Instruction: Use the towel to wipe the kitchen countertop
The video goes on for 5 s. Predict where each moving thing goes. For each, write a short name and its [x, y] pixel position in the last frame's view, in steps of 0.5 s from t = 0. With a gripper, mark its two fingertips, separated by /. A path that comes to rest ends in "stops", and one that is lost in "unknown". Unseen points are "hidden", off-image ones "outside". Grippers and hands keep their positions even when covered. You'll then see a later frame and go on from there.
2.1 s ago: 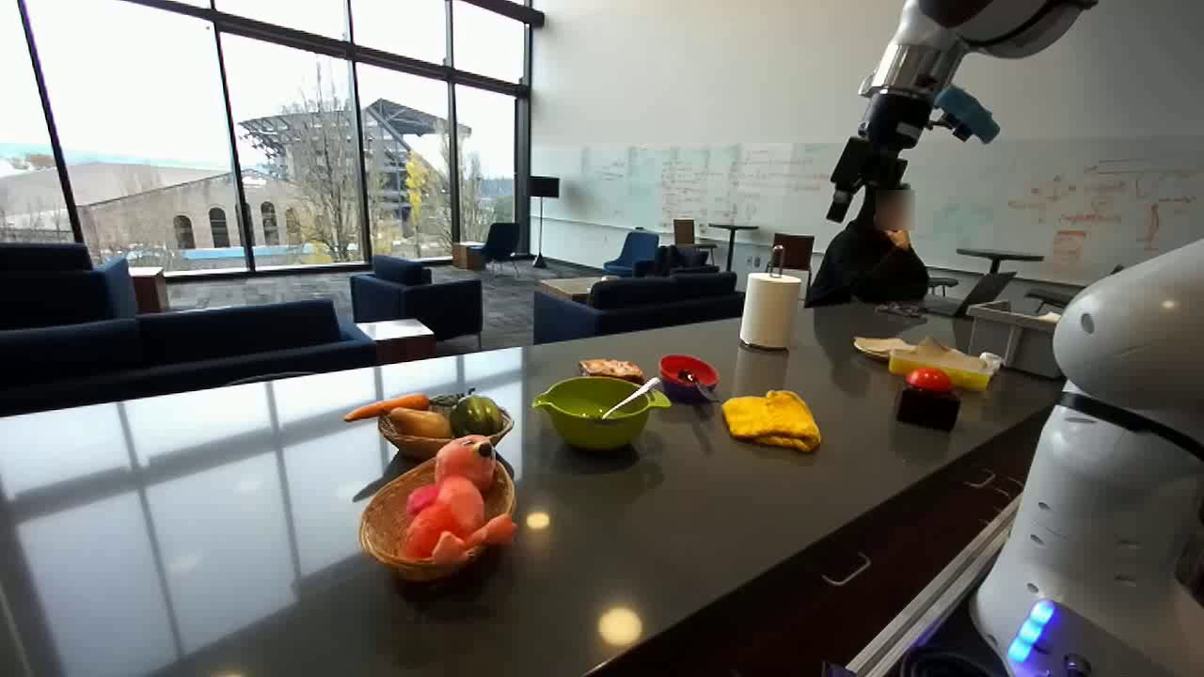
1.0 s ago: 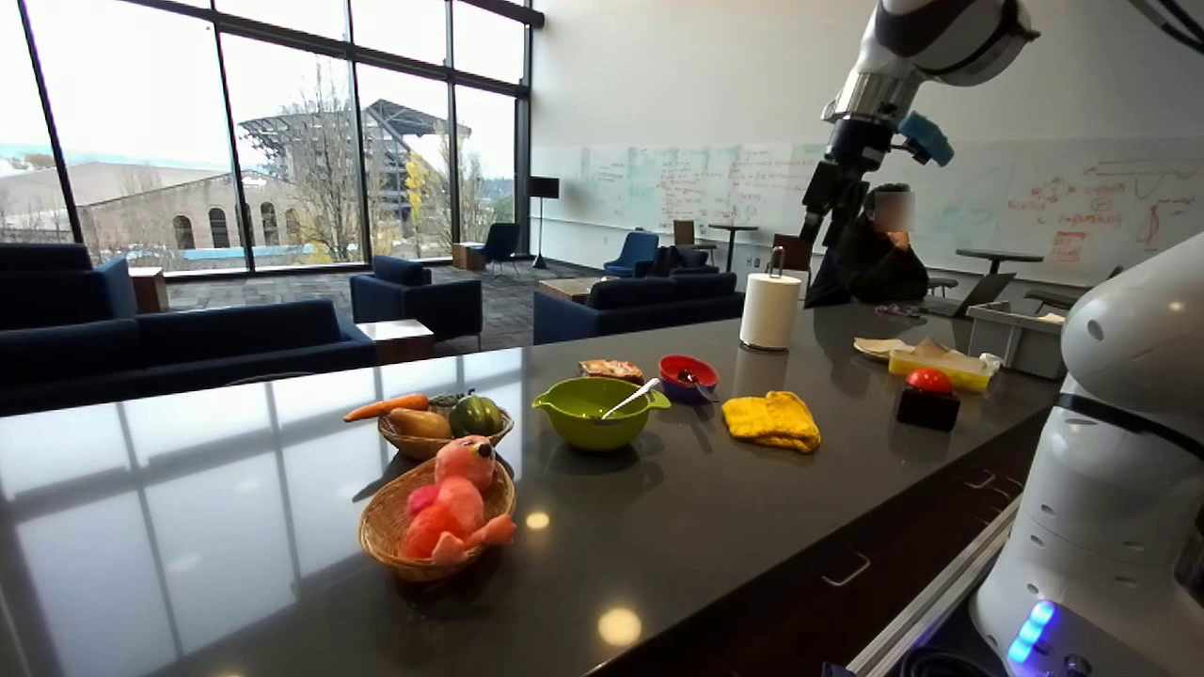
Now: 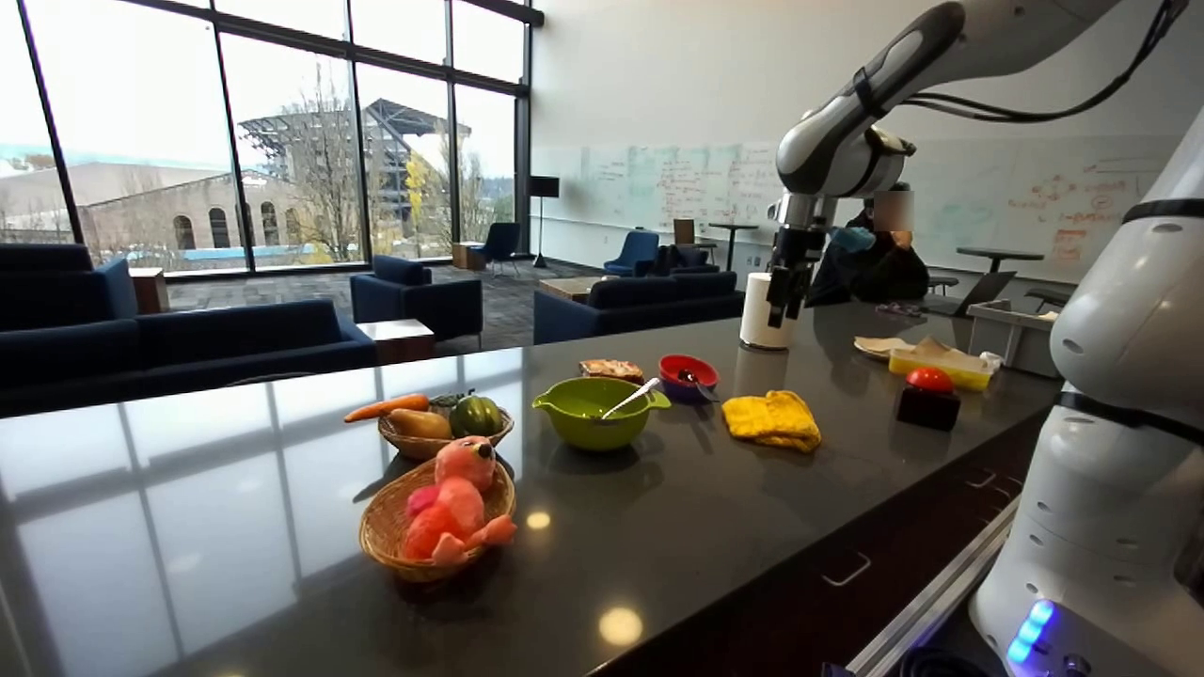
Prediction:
yellow towel: [771, 419] [771, 419] [771, 420] [771, 421] [772, 421] [773, 420] [770, 418] [758, 422] [734, 433] [723, 452] [711, 474]
gripper: [791, 321]/[775, 329] [798, 343]/[785, 351] [797, 363]/[784, 374] [787, 390]/[775, 404] [792, 414]/[781, 428] [790, 421]/[780, 432] [783, 422]/[780, 426] [770, 426]/[768, 429] [744, 438]/[742, 441] [731, 459]/[728, 462] [736, 475]/[733, 479]

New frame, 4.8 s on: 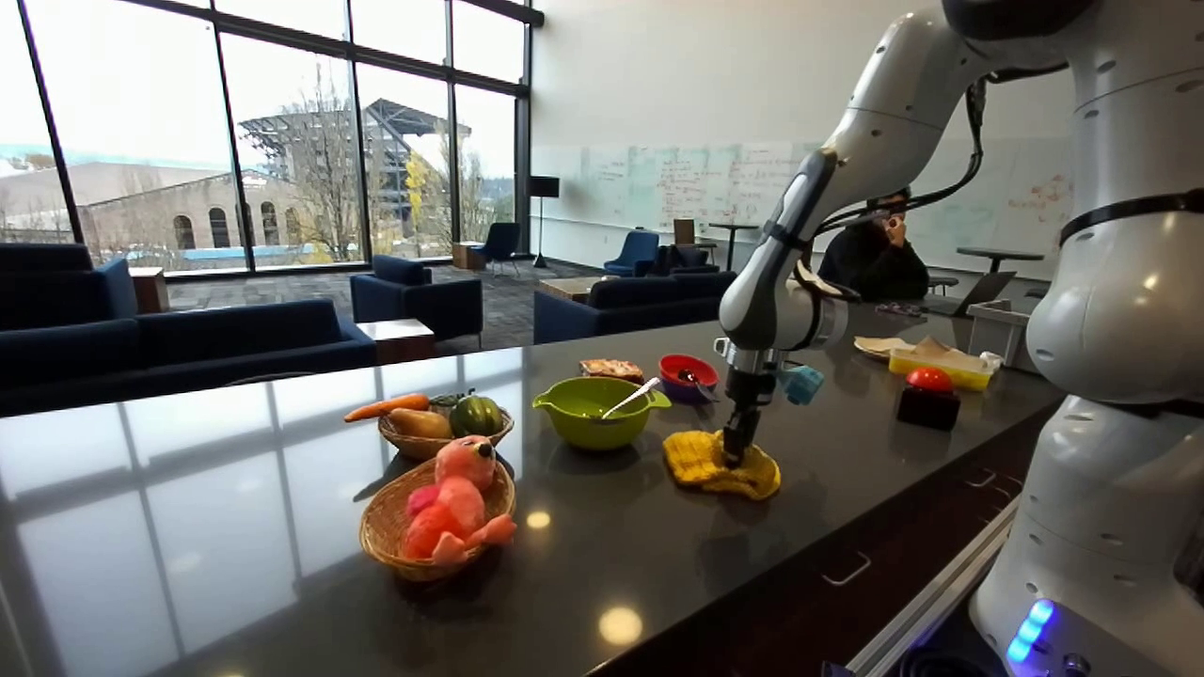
yellow towel: [720, 464] [697, 487] [673, 510] [657, 532] [642, 554] [689, 527] [746, 492] [802, 461] [831, 443] [836, 435] [795, 437]
gripper: [735, 471]/[732, 474] [724, 484]/[721, 488] [686, 515]/[681, 520] [657, 565]/[652, 571] [656, 566]/[651, 572] [676, 526]/[671, 530] [744, 491]/[742, 494] [819, 459]/[818, 461] [852, 440]/[851, 442] [853, 437]/[852, 440] [805, 437]/[804, 440]

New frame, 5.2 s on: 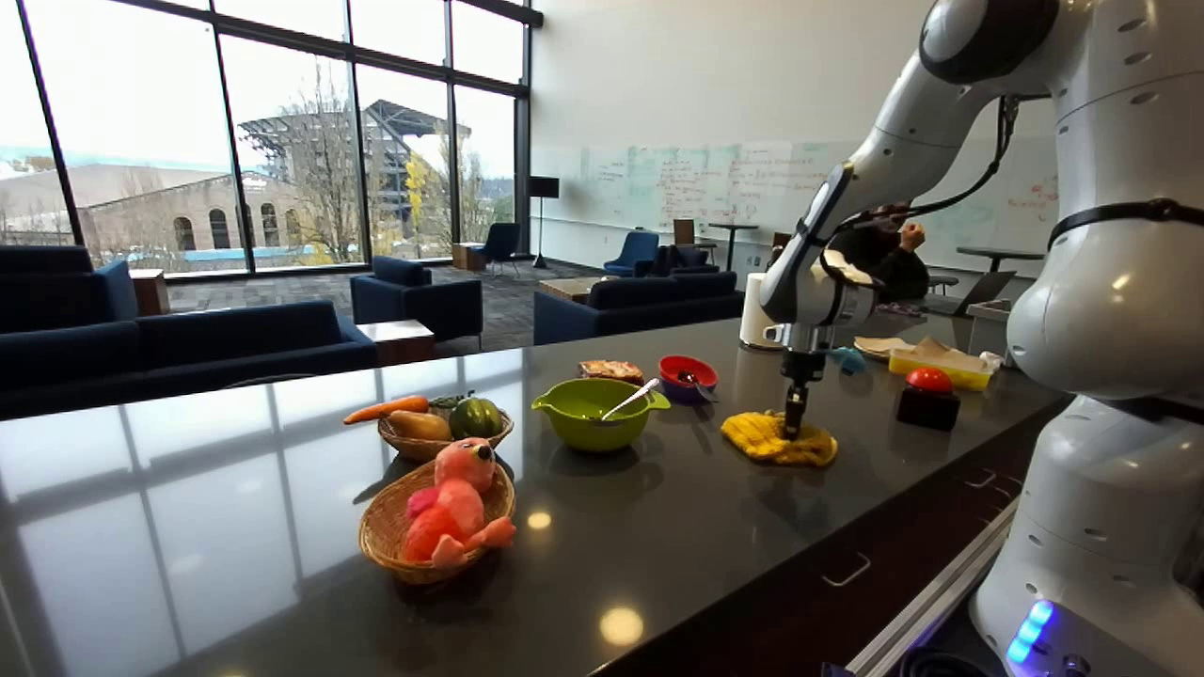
yellow towel: [779, 438] [748, 463] [704, 491] [668, 516] [647, 548] [649, 552] [688, 510] [735, 473] [766, 450] [780, 432] [788, 425]
gripper: [791, 443]/[791, 445] [762, 467]/[761, 469] [719, 495]/[719, 497] [681, 519]/[683, 522] [661, 551]/[662, 555] [666, 555]/[668, 558] [702, 513]/[704, 516] [749, 474]/[752, 476] [784, 450]/[786, 453] [794, 428]/[796, 431] [800, 422]/[803, 427]

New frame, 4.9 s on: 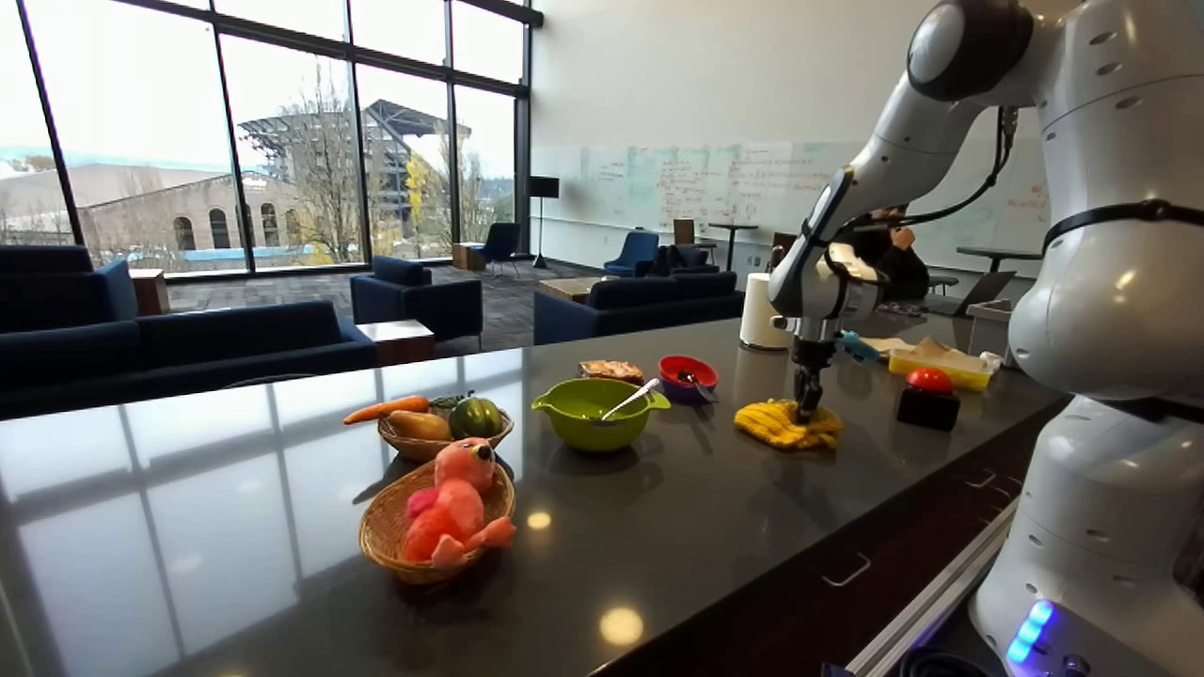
gripper: [801, 423]/[803, 427] [794, 415]/[800, 426] [792, 400]/[801, 416] [793, 382]/[796, 398] [774, 366]/[764, 380] [770, 363]/[747, 377] [781, 351]/[746, 364] [784, 350]/[746, 362] stops

